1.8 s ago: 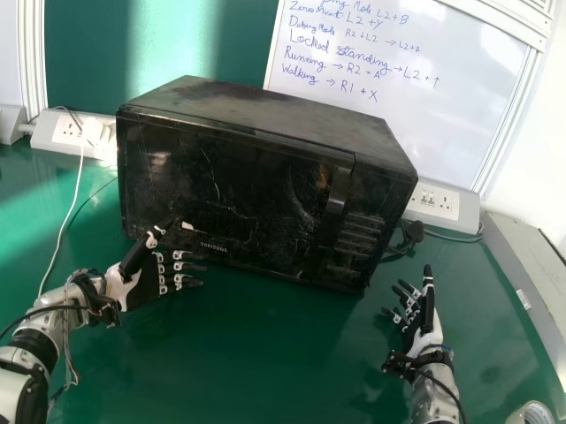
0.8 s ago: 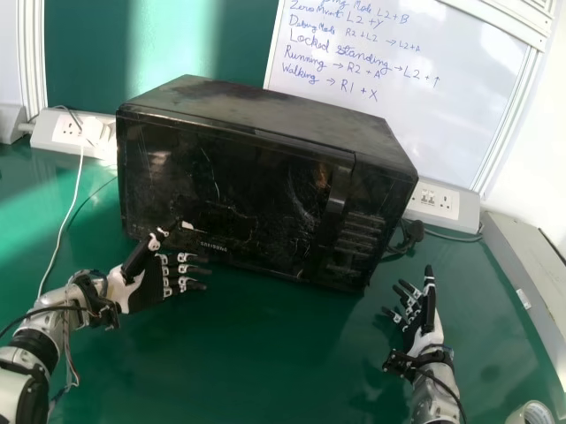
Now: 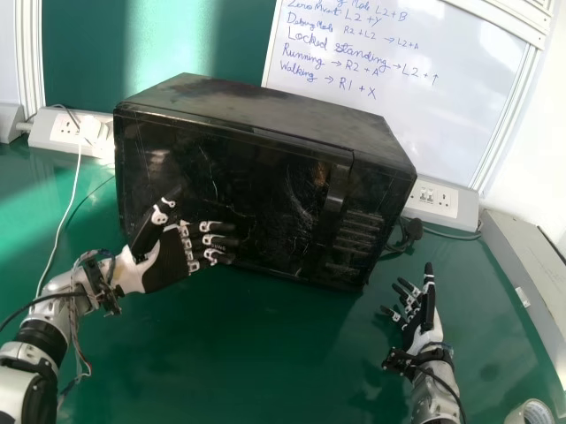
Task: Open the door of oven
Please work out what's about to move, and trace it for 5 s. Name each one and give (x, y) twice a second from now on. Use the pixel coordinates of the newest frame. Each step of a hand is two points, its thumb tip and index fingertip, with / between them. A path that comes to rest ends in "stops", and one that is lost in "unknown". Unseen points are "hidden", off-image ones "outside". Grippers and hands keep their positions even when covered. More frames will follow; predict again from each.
left robot hand: (180, 186)/(236, 228) (184, 170)/(250, 204) (189, 162)/(261, 194) (203, 170)/(272, 202) (219, 183)/(283, 215) (229, 189)/(286, 220) (234, 186)/(282, 216) (241, 186)/(281, 216) (256, 184)/(291, 215) (273, 184)/(303, 216) (288, 187)/(310, 217)

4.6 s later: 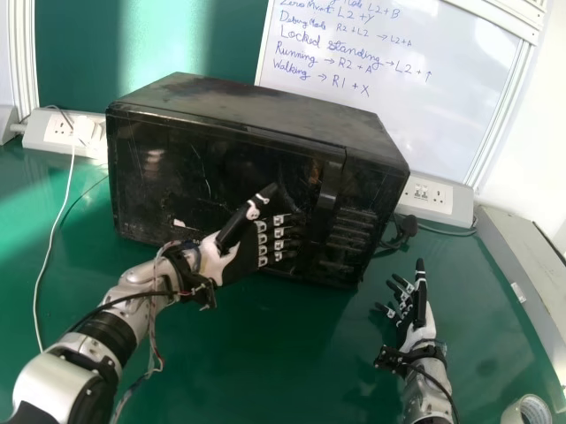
left robot hand: (276, 185)/(305, 216) (291, 188)/(311, 217) (307, 191)/(316, 217) (318, 193)/(322, 217) (322, 189)/(326, 218) (327, 188)/(331, 220) (334, 187)/(338, 223) (338, 189)/(342, 229) (340, 190)/(344, 234) (345, 193)/(345, 240) (354, 200)/(348, 246)

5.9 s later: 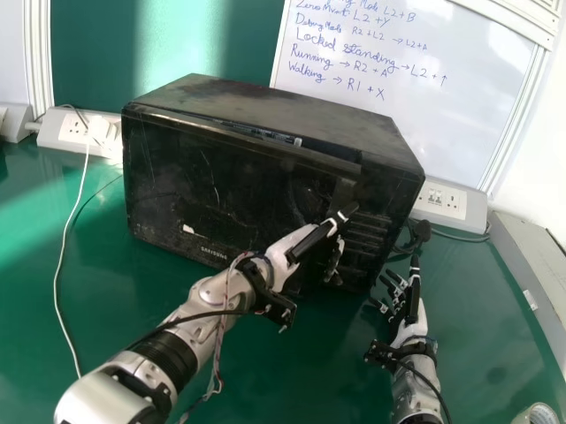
black microwave oven door: (233, 200) (231, 202) (228, 204) (223, 209) (219, 214) (215, 219) (208, 224) (198, 229) (184, 235) (170, 240) (162, 244)
left robot hand: (357, 205)/(342, 255) (352, 209)/(338, 260) (346, 214)/(333, 264) (336, 221)/(324, 271) (322, 231)/(313, 281) (309, 241)/(302, 292) (289, 252)/(285, 302) (263, 264)/(264, 312) (231, 275)/(238, 321) (199, 286)/(211, 330) (180, 292)/(195, 336)
right robot hand: (415, 254)/(386, 269) (413, 254)/(384, 269) (411, 253)/(382, 268) (408, 253)/(379, 268) (406, 255)/(378, 269) (405, 255)/(377, 270) (403, 256)/(375, 270) stops

